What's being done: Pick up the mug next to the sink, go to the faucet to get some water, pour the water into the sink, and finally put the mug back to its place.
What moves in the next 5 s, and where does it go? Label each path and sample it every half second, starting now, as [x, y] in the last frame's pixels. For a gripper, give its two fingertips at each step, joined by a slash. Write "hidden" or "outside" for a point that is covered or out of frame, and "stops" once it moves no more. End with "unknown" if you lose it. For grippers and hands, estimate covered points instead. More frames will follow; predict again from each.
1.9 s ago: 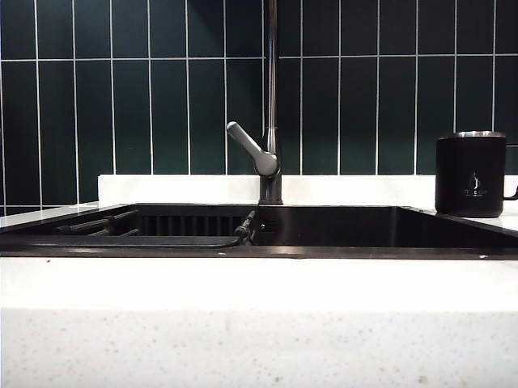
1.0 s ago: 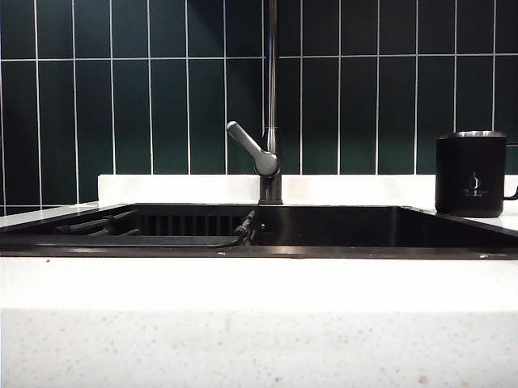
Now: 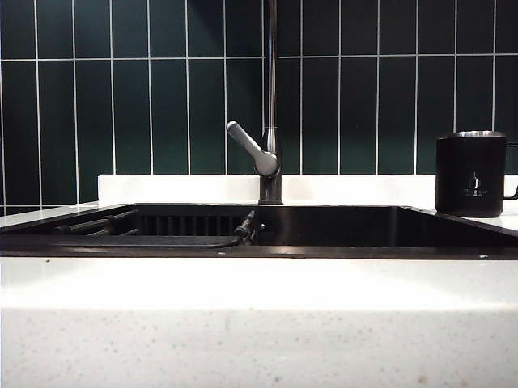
black mug with steel rim: [473, 174] [473, 174] [473, 174] [473, 174] [473, 174] [473, 174] [473, 174] [473, 174] [471, 173] [467, 171] [462, 152]
robot's left gripper: outside outside [61, 22]/[78, 18] [91, 75]/[106, 73] [128, 83]/[141, 81] [137, 108]/[149, 106] [137, 108]/[149, 106] [137, 108]/[149, 106] [140, 110]/[152, 108] [148, 115]/[159, 112] [159, 106]/[168, 101]
robot's right gripper: outside outside outside outside outside outside outside [511, 153]/outside [501, 173]/outside [507, 168]/[513, 168] [503, 150]/[505, 150]

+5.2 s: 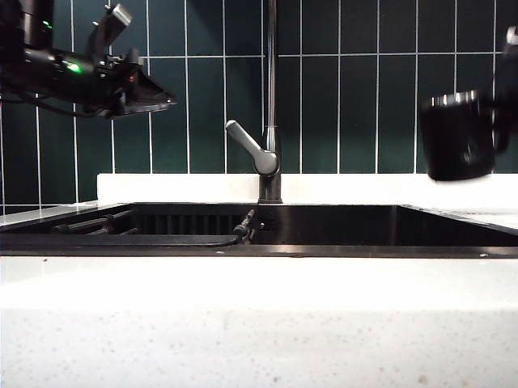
black mug with steel rim: [460, 136] [373, 84] [308, 52] [277, 56] [272, 46] [272, 48] [271, 53] [270, 57] [270, 59] [271, 62] [283, 71]
robot's left gripper: [170, 102]/[179, 97] [199, 118]/[207, 112] [219, 137]/[228, 132] [237, 121]/[246, 116] [242, 122]/[248, 115] [245, 127]/[249, 118] [242, 130]/[248, 123] [241, 130]/[248, 124] [240, 130]/[248, 124] [237, 131]/[247, 126] [231, 129]/[243, 125]
robot's right gripper: [495, 123]/[497, 123] [392, 81]/[393, 82] [343, 68]/[345, 68] [297, 63]/[299, 63] [298, 51]/[299, 52] [298, 55]/[300, 56] [297, 61]/[298, 61] [294, 68]/[295, 69] [294, 70]/[295, 71] stops

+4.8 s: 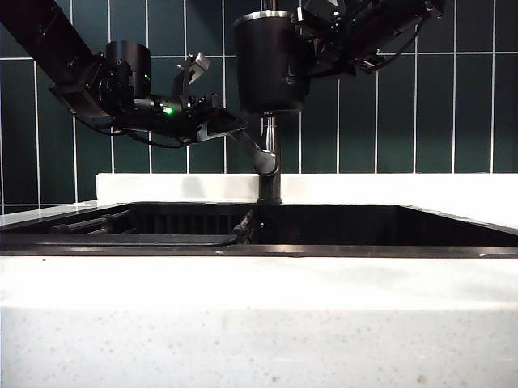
black mug with steel rim: [271, 63] [298, 83] [337, 112] [378, 137] [377, 140] [386, 130] [393, 122] [384, 121] [388, 122] [371, 114] [423, 140]
robot's left gripper: [231, 130]/[243, 125] [225, 89]/[236, 78] [195, 24]/[209, 10] [173, 82]/[185, 75] [169, 95]/[172, 92] [161, 65]/[162, 64] [139, 67]/[140, 65] [110, 17]/[111, 16] outside outside [97, 2]/[99, 0]
robot's right gripper: [294, 73]/[295, 74] [312, 91]/[314, 91] [357, 96]/[358, 95] [378, 107]/[379, 106] [369, 109]/[369, 108] [364, 95]/[364, 94] [365, 88]/[364, 86] [352, 90]/[352, 89] [354, 92]/[354, 90] [380, 86]/[382, 85] [455, 120]/[457, 119]

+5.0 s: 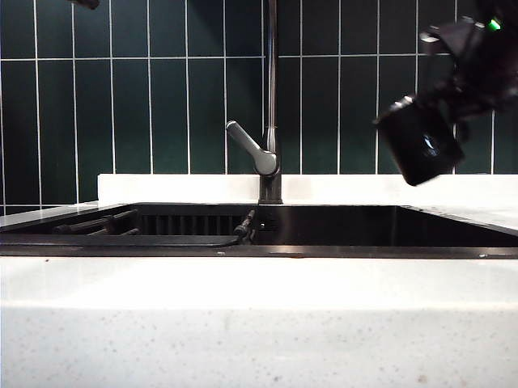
black mug with steel rim: [421, 140] [457, 144] [468, 160] [469, 174] [472, 174] stops
robot's left gripper: [97, 1]/outside [94, 6]/[96, 4] [94, 6]/[96, 5] [92, 8]/[94, 7] [88, 13]/[90, 11] [87, 15]/[88, 13] [74, 21]/[76, 20] outside/[2, 3] outside outside outside
robot's right gripper: [452, 119]/[454, 118] outside outside [511, 178]/outside outside outside [510, 77]/[513, 77] outside outside outside outside

